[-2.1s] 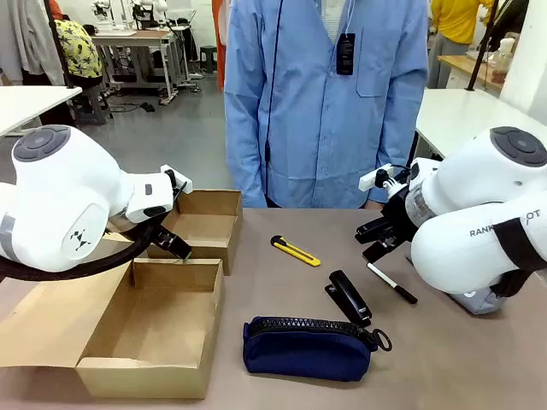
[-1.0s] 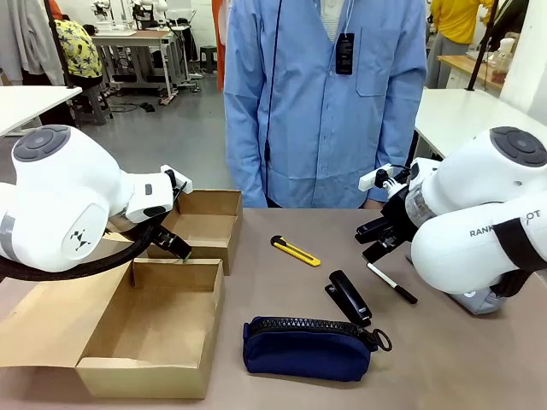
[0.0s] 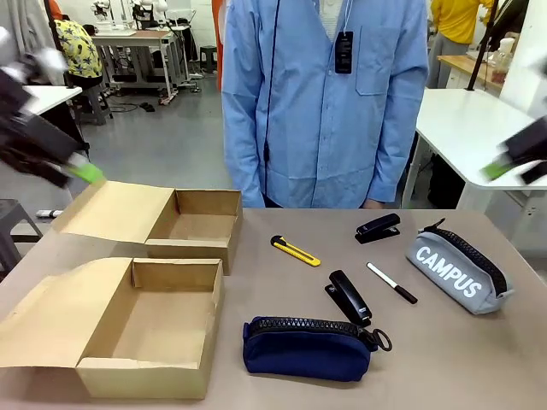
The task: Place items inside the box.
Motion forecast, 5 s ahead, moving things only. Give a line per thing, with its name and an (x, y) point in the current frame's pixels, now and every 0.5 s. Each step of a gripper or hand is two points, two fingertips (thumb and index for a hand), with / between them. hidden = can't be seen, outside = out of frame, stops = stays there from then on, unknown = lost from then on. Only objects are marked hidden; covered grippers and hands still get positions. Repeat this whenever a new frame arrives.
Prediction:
gray CAMPUS pencil case: (460, 270) (460, 270) (460, 270) (460, 270) (460, 272) (428, 257) (348, 217) (268, 177) (198, 201) (196, 217) (196, 223)
hand on the left: outside outside outside outside outside outside outside (249, 153)/(245, 167) (200, 183)/(181, 186) (201, 206)/(180, 212) (234, 198)/(221, 204)
hand on the right: (362, 210)/(368, 220) (363, 208)/(368, 220) (377, 193)/(376, 203) (391, 177)/(384, 186) (433, 232)/(454, 246) (434, 245)/(467, 260) (375, 192)/(394, 207) (315, 140)/(321, 153) (342, 189)/(342, 200) (343, 204)/(347, 213) (342, 208)/(348, 217)
robot's left gripper: (90, 180)/(65, 185) outside outside outside stops
robot's right gripper: (529, 182)/(494, 174) outside outside outside outside outside outside outside/(543, 264) (472, 268)/(462, 278) (420, 249)/(425, 268) (373, 206)/(384, 227)

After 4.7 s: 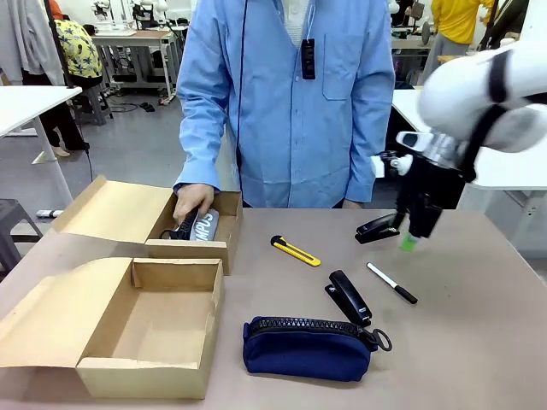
black stapler: (378, 228) (378, 228) (378, 228) (378, 229) (379, 233) (390, 228) (464, 248) (496, 274) (416, 278) (311, 277) (230, 275)
yellow utility knife: (296, 251) (296, 251) (296, 251) (296, 251) (296, 251) (296, 251) (295, 252) (294, 248) (272, 240) (244, 231) (221, 226)
hand on the left: (202, 215)/(179, 223) (255, 186)/(249, 191) outside outside (259, 208)/(255, 217) (289, 193)/(284, 201) (302, 232)/(312, 248) (300, 245)/(313, 263) (279, 236)/(285, 254) (252, 226)/(250, 243) (230, 218)/(222, 235)
hand on the right: (344, 209)/(350, 218) (341, 207)/(347, 217) (345, 207)/(351, 218) (347, 208)/(353, 218) (352, 208)/(358, 219) (362, 209)/(367, 219) (365, 209)/(371, 219) (366, 208)/(371, 219) outside outside outside
robot's right gripper: (393, 227)/(402, 246) (370, 208)/(380, 228) (379, 224)/(389, 243) (383, 238)/(384, 241) (383, 236)/(386, 243) (395, 233)/(396, 240) (474, 248)/(470, 251) (515, 295)/(504, 292) (464, 291)/(455, 288) (286, 299)/(268, 295) (241, 290)/(222, 288)

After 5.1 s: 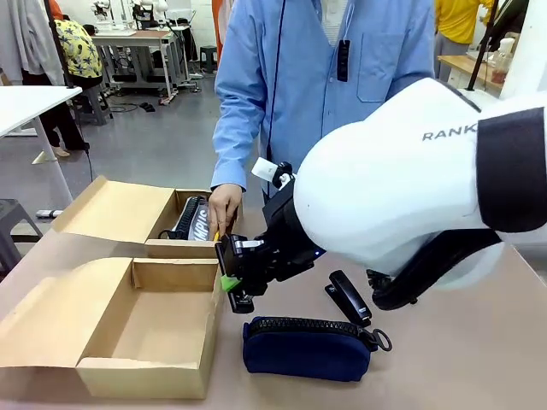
black stapler: (233, 274) (195, 305) (176, 308) (160, 319) (152, 329) (154, 332) stops
hand on the left: (230, 219)/(221, 237) (222, 221)/(209, 239) outside outside outside outside outside outside outside outside (261, 205)/(255, 215)
hand on the right: outside outside outside outside outside outside outside outside outside (373, 252)/(385, 264) (379, 264)/(391, 268)
robot's right gripper: (244, 289)/(225, 286) (208, 316)/(187, 315) (184, 313)/(163, 312) (166, 324)/(145, 326) (172, 328)/(128, 331) (172, 316)/(119, 317) (234, 285)/(182, 280) (259, 290)/(206, 284) (302, 262)/(255, 244) (510, 208)/(498, 153) outside

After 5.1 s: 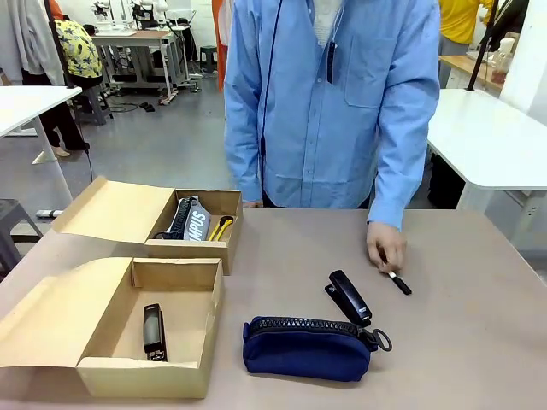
white marker with black cap: (391, 273) (336, 260) (281, 246) (226, 232) stops
black stapler: (349, 299) (349, 299) (349, 299) (349, 299) (349, 299) (349, 299) (349, 299) (349, 299) (349, 299) (339, 266) (327, 224)
hand on the left: (261, 205)/(255, 215) (248, 206)/(236, 216) (236, 207)/(218, 218) (223, 208)/(199, 219) (266, 182)/(258, 190) outside outside outside outside outside outside
hand on the right: (381, 267)/(392, 269) (372, 248)/(382, 252) (364, 228)/(371, 235) (355, 208)/(361, 218) (344, 208)/(350, 218) (344, 208)/(350, 218) outside (326, 184)/(332, 198) (320, 250)/(345, 274) (316, 245)/(340, 267) (312, 219)/(330, 235)
robot's right gripper: outside outside outside outside (442, 256)/(430, 216) (425, 332)/(405, 320) (367, 304)/(349, 326) (332, 291)/(316, 326) (365, 246)/(358, 277) outside outside

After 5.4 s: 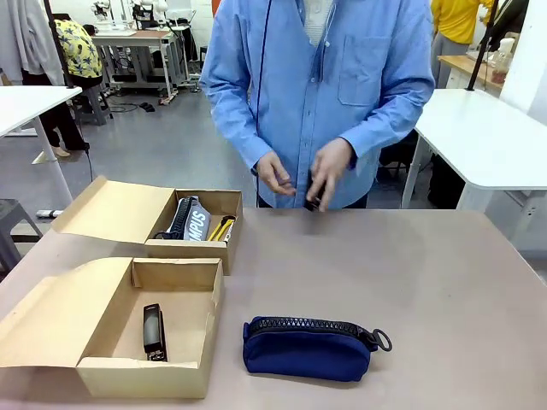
black stapler: (317, 190) (257, 190) (219, 203) (217, 224) (221, 227) stops
navy blue pencil case: (309, 348) (309, 347) (309, 333) (306, 324) (304, 334) (304, 334) (304, 333) (304, 333) (304, 332) (314, 325) (349, 312)
hand on the left: (288, 179)/(294, 192) (253, 187)/(237, 196) (231, 204)/(202, 211) (230, 223)/(203, 231) (241, 199)/(227, 206) (263, 189)/(256, 195) outside outside outside (208, 184)/(190, 190) (184, 165)/(175, 177)
hand on the right: (309, 197)/(322, 209) (315, 182)/(318, 195) (319, 173)/(316, 186) outside outside outside outside outside outside (208, 182)/(191, 197) (169, 178)/(153, 202)
robot's right gripper: outside (351, 304)/(355, 346) (290, 322)/(293, 366) (291, 310)/(292, 353) (296, 296)/(298, 338) (301, 315)/(310, 356) (298, 320)/(308, 361) (300, 335)/(303, 349) (299, 335)/(300, 340) (302, 333)/(302, 336) (353, 306)/(351, 308)

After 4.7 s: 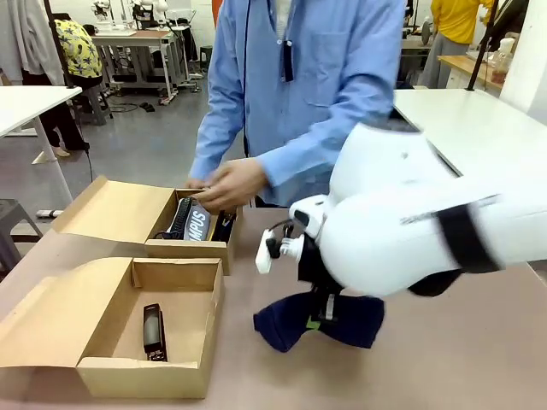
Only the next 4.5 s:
navy blue pencil case: (319, 321) (369, 306) (368, 316) (360, 335) (459, 313) (469, 306) (402, 293) (209, 278) (181, 280) (153, 282)
cardboard box with hinged lid: (169, 225) (172, 217) (181, 215) (193, 222) (194, 230) stops
hand on the left: (208, 184)/(190, 190) (169, 153)/(165, 169) (174, 141)/(167, 158) (225, 161)/(204, 171) (243, 188)/(234, 195) (240, 188)/(234, 196) (236, 182)/(230, 187) outside outside outside
hand on the right: (208, 182)/(191, 197) (143, 175)/(128, 206) (139, 178)/(120, 210) (200, 200)/(184, 216) (220, 226)/(231, 236) (221, 233)/(236, 239) (272, 193)/(278, 202) outside outside outside
robot's right gripper: (311, 323)/(311, 326) (382, 293)/(380, 296) (359, 308)/(357, 309) (293, 340)/(288, 341) (442, 305)/(437, 303) (458, 298)/(454, 296) (399, 283)/(394, 281) (223, 266)/(220, 264) (180, 280)/(177, 278) (170, 262)/(167, 260)

